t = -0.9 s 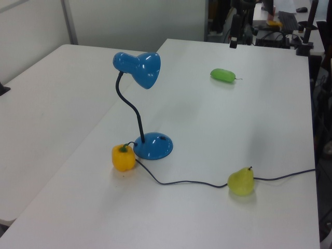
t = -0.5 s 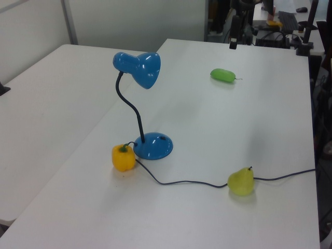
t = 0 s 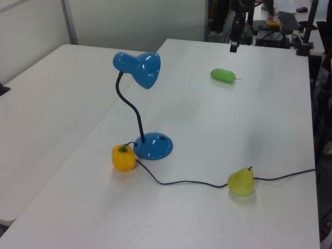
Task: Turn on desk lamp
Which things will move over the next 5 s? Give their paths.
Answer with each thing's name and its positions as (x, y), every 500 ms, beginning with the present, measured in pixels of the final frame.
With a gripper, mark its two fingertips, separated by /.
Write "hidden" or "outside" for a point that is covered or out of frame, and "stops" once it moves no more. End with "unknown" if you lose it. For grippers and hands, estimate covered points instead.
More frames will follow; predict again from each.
gripper: (236, 47)/(233, 52) (233, 51)/(232, 53) (232, 53)/(232, 53) (232, 62)/(232, 63) (220, 81)/(220, 81) (212, 105)/(212, 105) (198, 119)/(198, 119) (182, 127)/(182, 127) (170, 129)/(170, 129) (164, 134)/(164, 134) (162, 136)/(162, 136)

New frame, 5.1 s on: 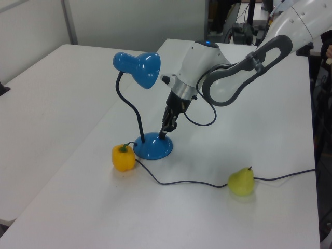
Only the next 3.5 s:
gripper: (161, 137)/(161, 137) (161, 137)/(161, 137) (161, 137)/(161, 137) (164, 131)/(164, 131) (197, 125)/(197, 126) (224, 88)/(225, 94) (240, 52)/(233, 59) (240, 42)/(232, 49)

